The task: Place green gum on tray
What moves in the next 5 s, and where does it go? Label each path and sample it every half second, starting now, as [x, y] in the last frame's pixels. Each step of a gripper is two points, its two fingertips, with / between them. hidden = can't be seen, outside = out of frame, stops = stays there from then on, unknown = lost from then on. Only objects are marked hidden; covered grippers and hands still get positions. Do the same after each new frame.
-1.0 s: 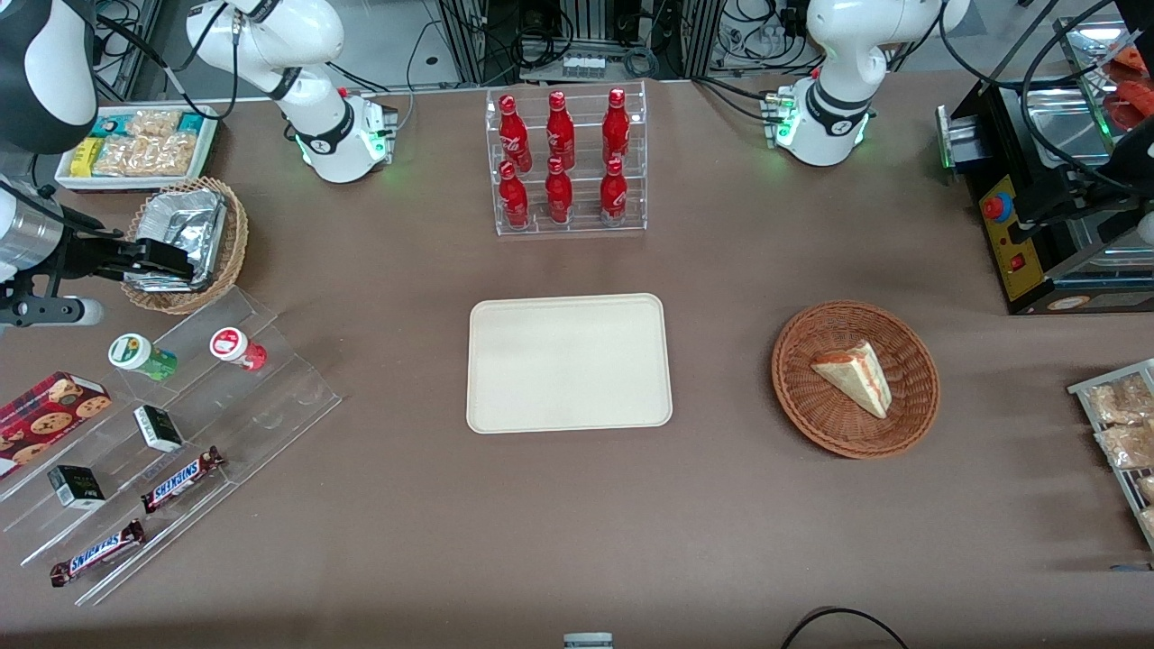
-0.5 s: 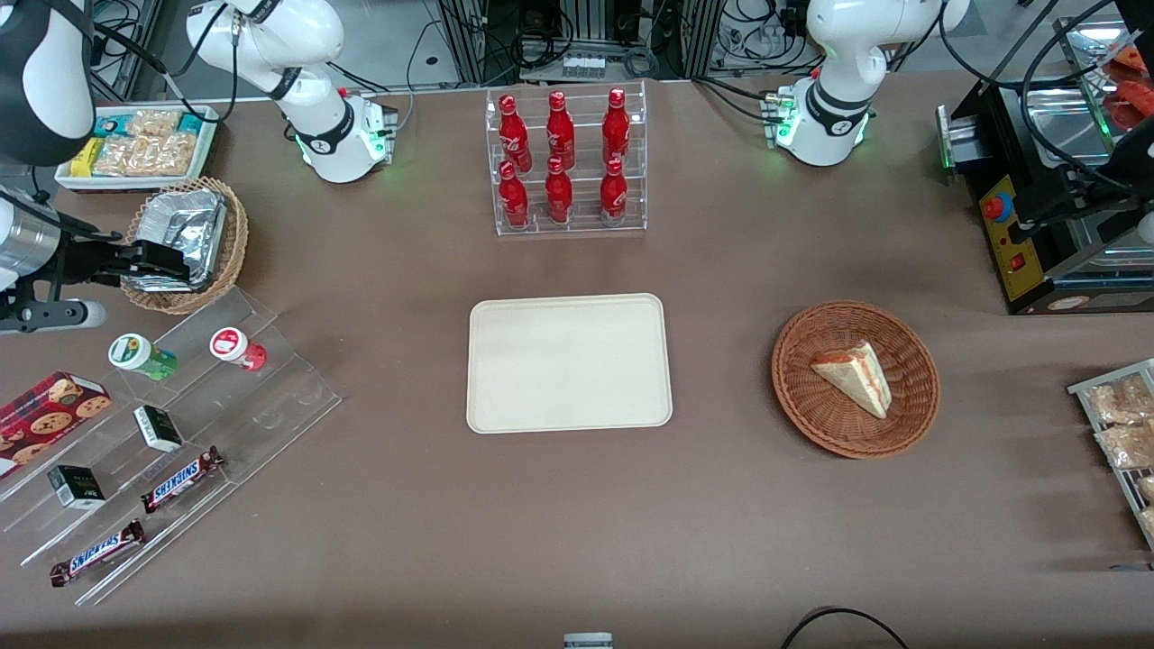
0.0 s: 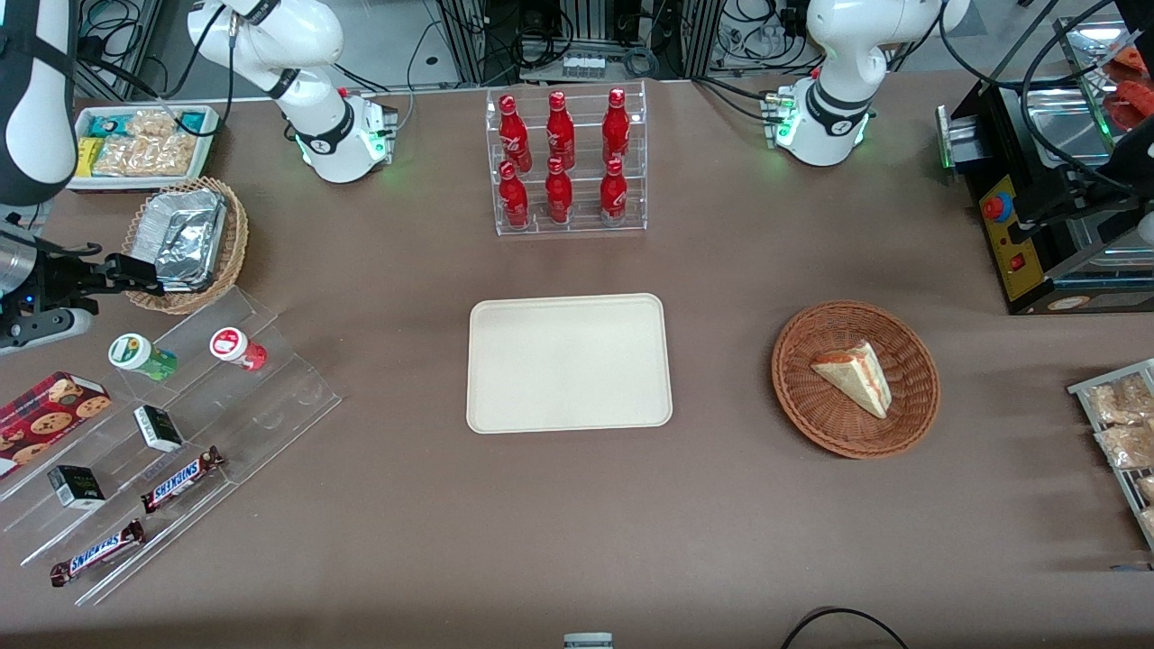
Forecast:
green gum bottle with white lid: [141, 355] [141, 355] [141, 355] [141, 355] [141, 355] [141, 355] [145, 354] [186, 356] [302, 351] [408, 346] [493, 343]
gripper: [100, 308]/[160, 291] [73, 339]/[132, 308] [75, 362]/[128, 325] [90, 368]/[139, 332] [106, 371]/[154, 336] [123, 367]/[152, 346] [119, 364]/[148, 341] [157, 370]/[189, 348] [284, 363]/[317, 347] [393, 341]/[426, 332] [474, 341]/[506, 339]

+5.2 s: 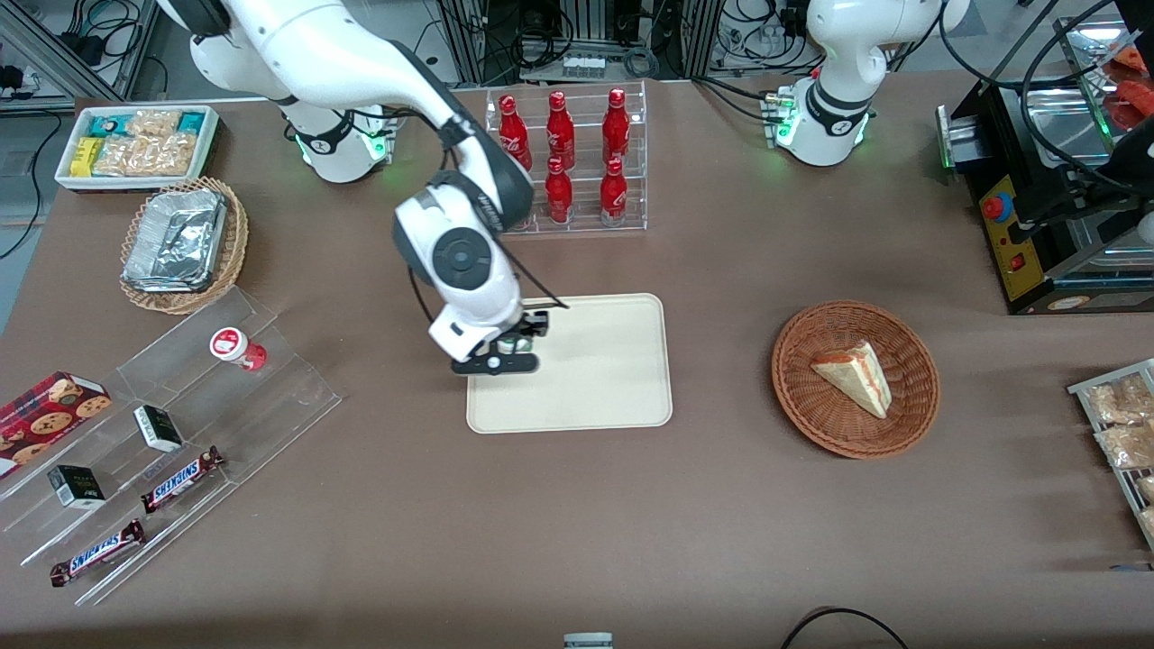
green gum bottle with white lid: [521, 343] [553, 348] [555, 355] stops
gripper: [498, 339]/[529, 337] [537, 348]/[567, 348] [540, 356]/[570, 356] [541, 359]/[572, 360] [532, 359]/[579, 359] [530, 358]/[579, 358] [481, 335]/[534, 329] [416, 337]/[473, 326] [347, 348]/[406, 334] [256, 364]/[315, 353] [199, 351]/[259, 342]

